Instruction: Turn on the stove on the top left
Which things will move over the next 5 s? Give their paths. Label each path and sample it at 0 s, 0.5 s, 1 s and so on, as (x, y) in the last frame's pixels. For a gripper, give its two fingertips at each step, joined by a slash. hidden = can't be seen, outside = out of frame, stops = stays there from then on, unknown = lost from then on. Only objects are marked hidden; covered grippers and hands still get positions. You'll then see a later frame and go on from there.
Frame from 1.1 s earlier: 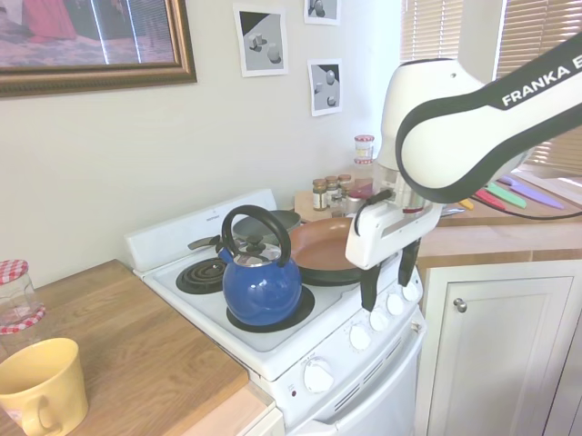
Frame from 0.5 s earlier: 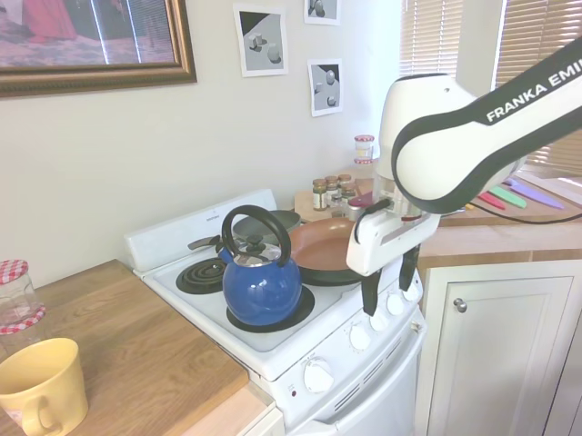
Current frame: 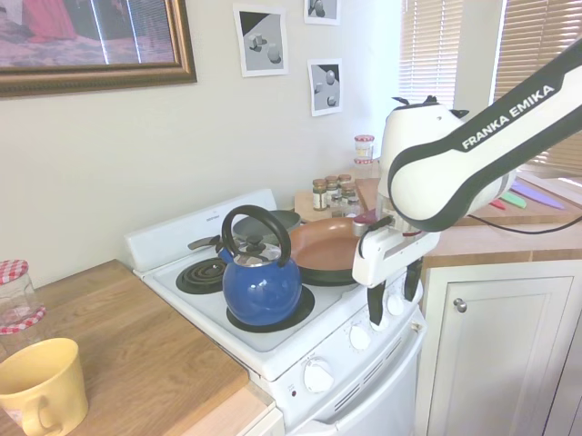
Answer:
gripper: (406, 299)/(380, 318) (409, 304)/(386, 320) (403, 310)/(393, 317) (400, 310)/(399, 311) (397, 314)/(397, 314) (393, 311)/(393, 311) (387, 312)/(387, 312) (386, 312)/(386, 312) (384, 310)/(384, 310) (383, 313)/(383, 313) (380, 314)/(380, 314)

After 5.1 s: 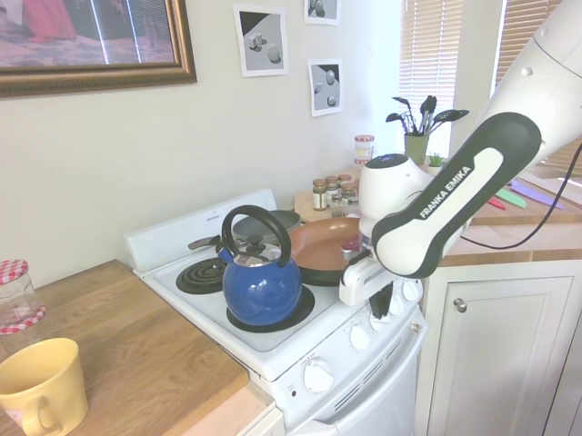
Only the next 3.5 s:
gripper: (379, 315)/(379, 315) (378, 318)/(378, 318) (374, 317)/(374, 317) (377, 323)/(377, 323) (382, 325)/(382, 325) (382, 324)/(382, 324) (380, 314)/(380, 314) (391, 307)/(389, 308)

